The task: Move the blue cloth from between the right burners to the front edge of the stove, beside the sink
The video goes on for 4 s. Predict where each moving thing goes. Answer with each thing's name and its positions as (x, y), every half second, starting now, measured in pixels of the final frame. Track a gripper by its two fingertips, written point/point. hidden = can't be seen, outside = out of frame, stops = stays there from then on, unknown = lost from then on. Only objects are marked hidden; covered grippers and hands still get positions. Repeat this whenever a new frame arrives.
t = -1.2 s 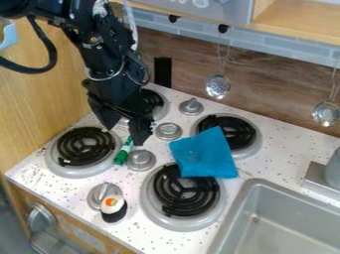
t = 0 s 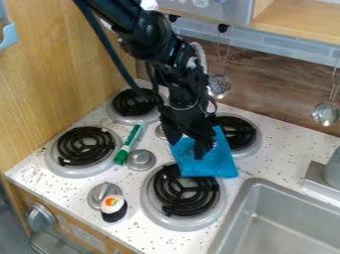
blue cloth: (205, 155) (205, 155) (204, 154) (203, 153) (189, 162) (172, 174) (167, 189) (179, 210) (192, 230)
black robot gripper: (173, 145)/(198, 159) (182, 152)/(208, 167) (189, 156)/(212, 170) (198, 159)/(207, 166) (184, 170)/(190, 175) (165, 181)/(171, 185) (159, 197)/(165, 202) (174, 221)/(180, 227) (189, 246)/(195, 252)

